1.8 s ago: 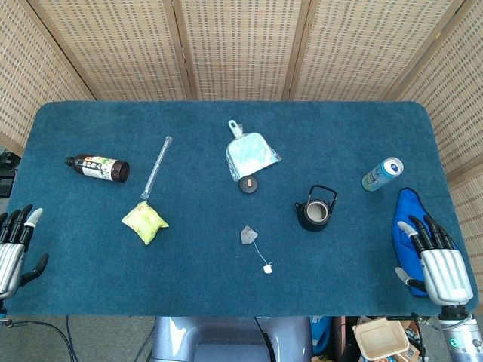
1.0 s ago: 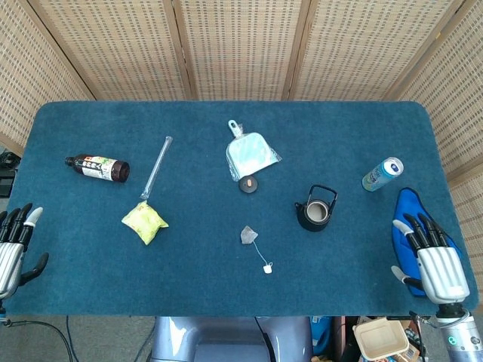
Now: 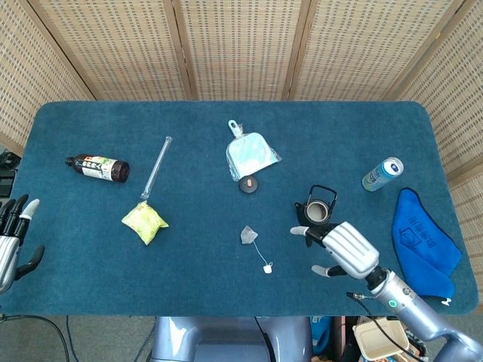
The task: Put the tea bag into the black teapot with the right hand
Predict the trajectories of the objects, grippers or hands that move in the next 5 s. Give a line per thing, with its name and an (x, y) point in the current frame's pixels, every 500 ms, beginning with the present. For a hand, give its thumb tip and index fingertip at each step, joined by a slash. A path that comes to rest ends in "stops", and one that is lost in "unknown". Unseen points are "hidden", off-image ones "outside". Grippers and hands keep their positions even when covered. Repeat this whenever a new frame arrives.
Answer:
right robot hand: (313, 268)/(291, 231) (288, 271)/(268, 247) (285, 266)/(275, 254) (283, 266)/(276, 259) (280, 267)/(274, 260) (279, 268)/(272, 260) (278, 270)/(270, 263) (276, 273)/(269, 265) (275, 274)/(268, 265) stops

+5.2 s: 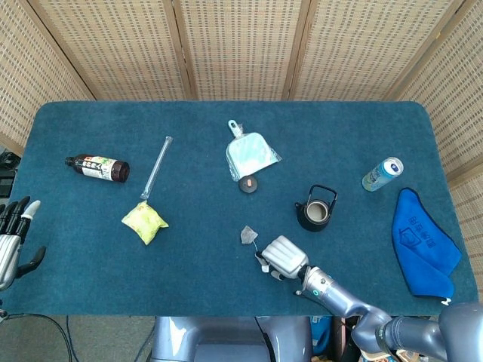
tea bag with string and tag: (250, 238) (250, 238) (250, 238) (250, 238) (249, 236) (248, 235) (257, 235) (274, 216) (294, 207) (295, 194) (315, 199)
left robot hand: (44, 247)/(39, 201) (44, 247)/(40, 201) (45, 247)/(41, 202) (45, 247)/(41, 202) (46, 247)/(41, 202) (51, 248)/(48, 203) stops
right robot hand: (272, 272)/(265, 265) (270, 272)/(264, 265) (268, 272)/(263, 266) (264, 269)/(262, 267) (263, 261)/(260, 259) (265, 242)/(262, 240) (268, 229)/(266, 227) (283, 205)/(280, 203) (299, 191)/(296, 188) (313, 183)/(310, 180) (324, 181)/(322, 178)

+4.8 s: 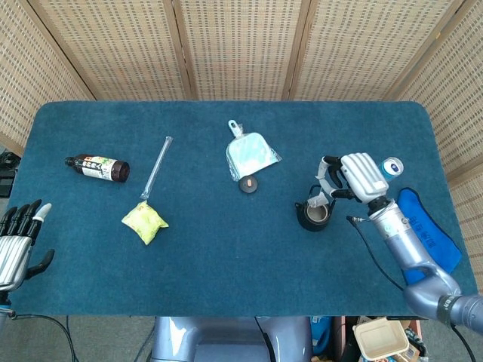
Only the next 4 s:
tea bag with string and tag: (318, 200) (310, 197) (320, 205) (317, 211) (316, 213) stops
left robot hand: (52, 250)/(50, 204) (53, 250)/(51, 204) (52, 251)/(50, 206) (52, 252)/(50, 206) (51, 253)/(49, 207) (48, 252)/(46, 206) (46, 251)/(43, 206) (40, 252)/(33, 207) (39, 259)/(32, 213)
right robot hand: (321, 180)/(318, 177) (330, 182)/(328, 179) (327, 189)/(325, 186) (321, 204)/(320, 201) (313, 220)/(310, 217) (301, 232)/(297, 224) (296, 235)/(291, 223) (332, 220)/(331, 196) (365, 228)/(375, 197)

